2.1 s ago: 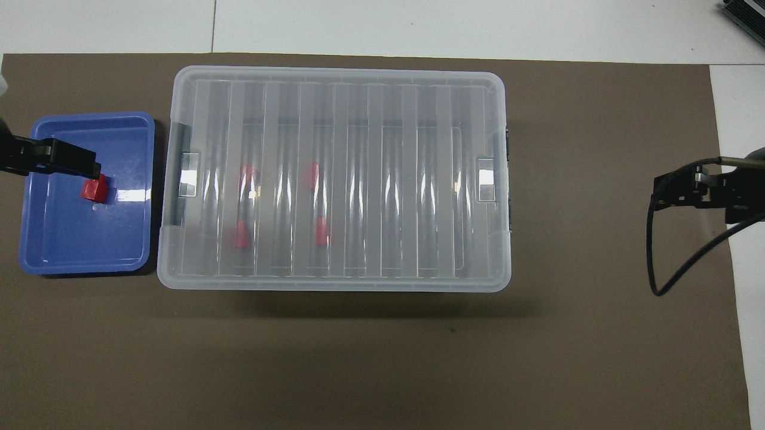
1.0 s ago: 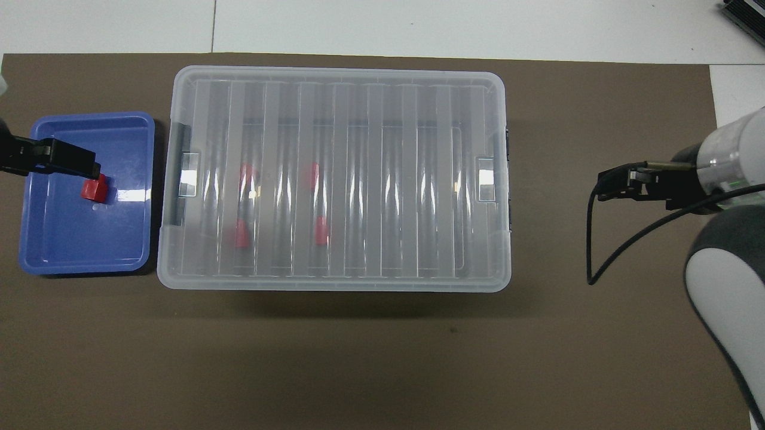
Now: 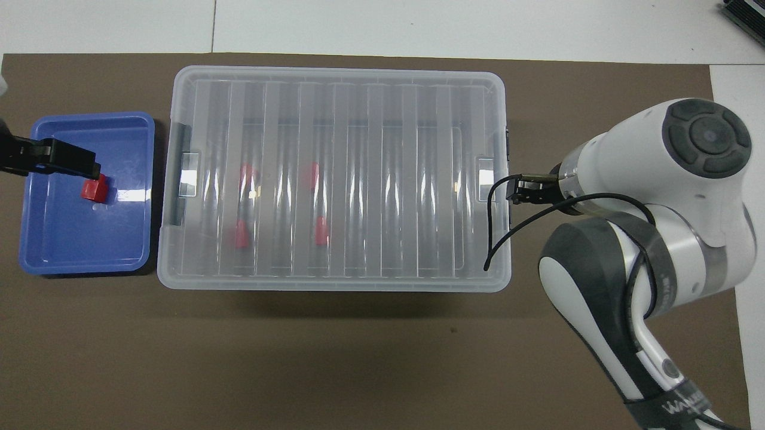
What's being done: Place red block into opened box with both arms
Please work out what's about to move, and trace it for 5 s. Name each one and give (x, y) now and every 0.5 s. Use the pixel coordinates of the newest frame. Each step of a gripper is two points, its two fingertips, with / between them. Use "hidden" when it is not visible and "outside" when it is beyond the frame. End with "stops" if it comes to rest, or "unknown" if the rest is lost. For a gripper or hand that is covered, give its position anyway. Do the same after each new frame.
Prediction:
clear ribbed plastic lid: (337, 178) (337, 178) (337, 178) (337, 178) (339, 178) (348, 178) (360, 177) (395, 178) (433, 186) (457, 193) (464, 186)
robot's right gripper: (560, 201)/(518, 196) (539, 204)/(507, 200) (531, 206)/(502, 203) (516, 208)/(492, 207) (508, 207)/(499, 207) (514, 204)/(505, 204) (534, 200)/(525, 200) (568, 195)/(559, 196) (601, 199)/(592, 200) (626, 204)/(617, 205) (631, 203)/(622, 203)

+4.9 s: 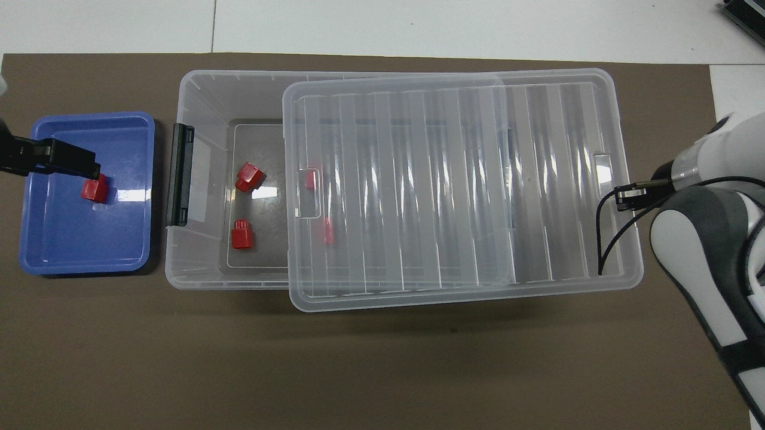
clear ribbed plastic lid: (460, 188) (476, 182) (479, 180) stops
robot's right gripper: (629, 204)/(620, 204) (645, 202)/(635, 202) (648, 199)/(638, 199) (647, 199)/(638, 199) (653, 199)/(643, 199) (667, 198)/(641, 199) (692, 194)/(639, 194) (717, 196)/(659, 193) (733, 190)/(668, 181) (715, 192)/(651, 184) (698, 197)/(635, 187)

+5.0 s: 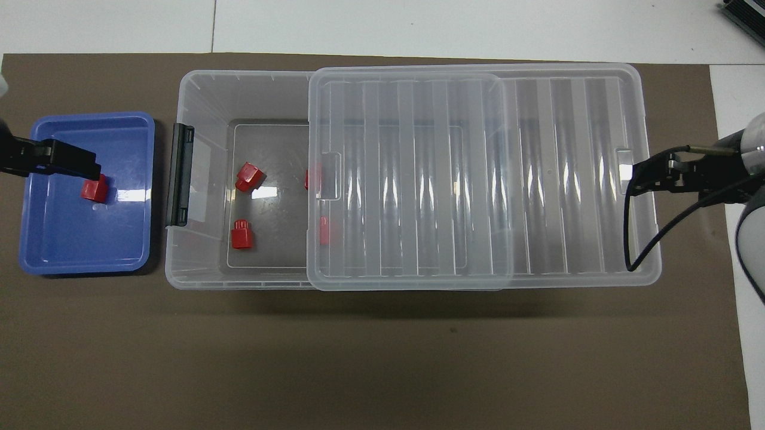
robot's left gripper: (91, 171)/(24, 168) (91, 171)/(24, 168) (91, 171)/(24, 168) (91, 173)/(24, 172) (45, 154)/outside (68, 166)/(13, 162) (104, 178)/(58, 168) (104, 176)/(61, 165) (99, 184)/(57, 173) (105, 189)/(66, 179) (98, 186)/(83, 182)

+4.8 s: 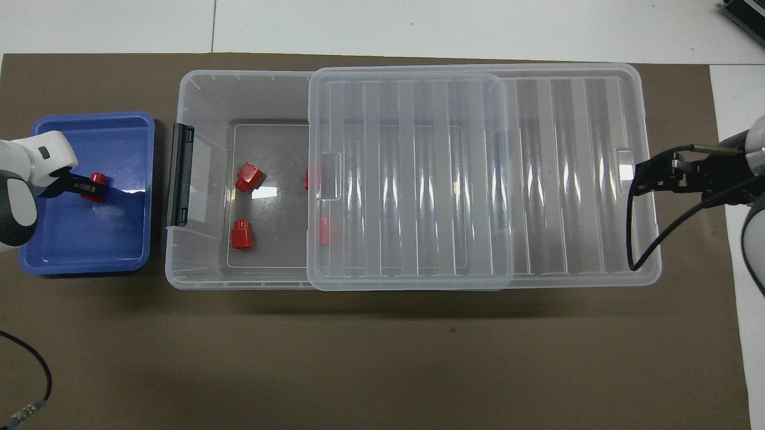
red block: (96, 188) (86, 174) (90, 165) (176, 162) (252, 172) (270, 187) (273, 192) (279, 193) (278, 196) (275, 203) (275, 205)
robot's left gripper: (101, 188)/(75, 181) (99, 183)/(84, 179) (83, 159)/(65, 157) (177, 155)/(157, 160) (274, 158)/(257, 165) (272, 175)/(256, 180) (275, 184)/(260, 188) (287, 183)/(272, 186) (283, 184)/(268, 187) (279, 198)/(264, 202) (280, 200)/(266, 203)
robot's right gripper: (701, 198)/(638, 187) (701, 198)/(638, 187) (701, 198)/(638, 187) (701, 198)/(638, 187) (701, 198)/(638, 187) (701, 198)/(638, 187) (701, 198)/(638, 187) (703, 198)/(640, 187) (703, 198)/(640, 187) (700, 183)/(665, 175) (686, 165)/(686, 165)

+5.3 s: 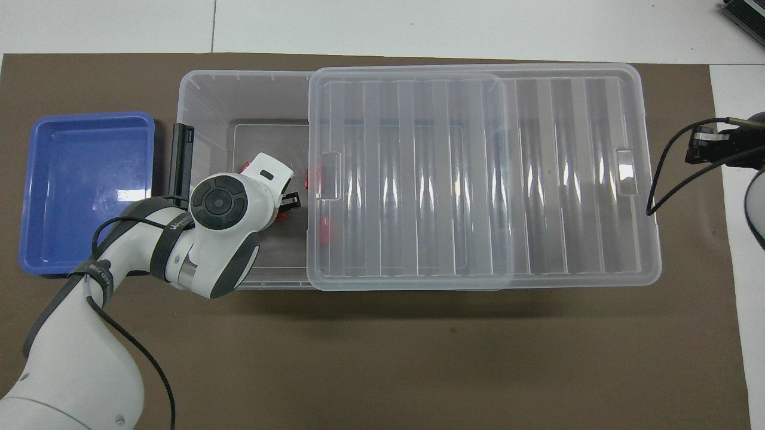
clear ribbed plastic lid: (480, 176) (480, 176) (480, 176) (467, 176) (427, 177) (390, 178) (368, 178) (358, 178) (352, 178) stops
robot's left gripper: (284, 202)/(257, 209) (272, 196)/(236, 205) (224, 181)/(180, 189) (88, 173)/(35, 171) (117, 164)/(56, 158) (97, 159)/(31, 149) (93, 163)/(26, 150) (78, 169)/(13, 154) (78, 170)/(13, 155) (79, 170)/(14, 155) (92, 173)/(29, 156)
robot's right gripper: (691, 156)/(690, 155) (673, 146)/(673, 145) (660, 149)/(659, 149) (642, 150)/(641, 149) (598, 155)/(598, 155) (557, 165)/(557, 165) (537, 172)/(536, 172) (532, 174)/(531, 174) (526, 175)/(526, 175) (523, 176)/(522, 176) (528, 173)/(528, 173)

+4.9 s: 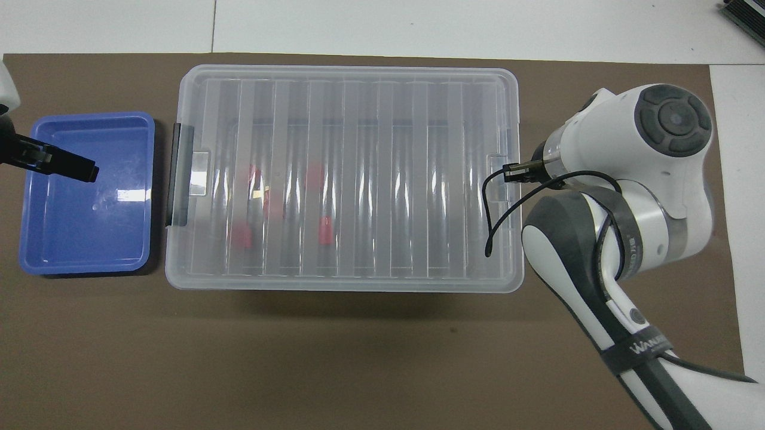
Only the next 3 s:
robot's left gripper: (88, 172)/(24, 156) (85, 172)/(21, 157) (81, 172)/(17, 157) (80, 172)/(16, 157) (70, 172)/(2, 156) (73, 174)/(6, 157) (68, 183)/outside
robot's right gripper: (523, 176)/(522, 176) (573, 174)/(571, 174) (662, 185)/(621, 175) (725, 196)/(662, 180) (729, 200)/(662, 188) (722, 202)/(656, 192) (717, 202)/(650, 192)

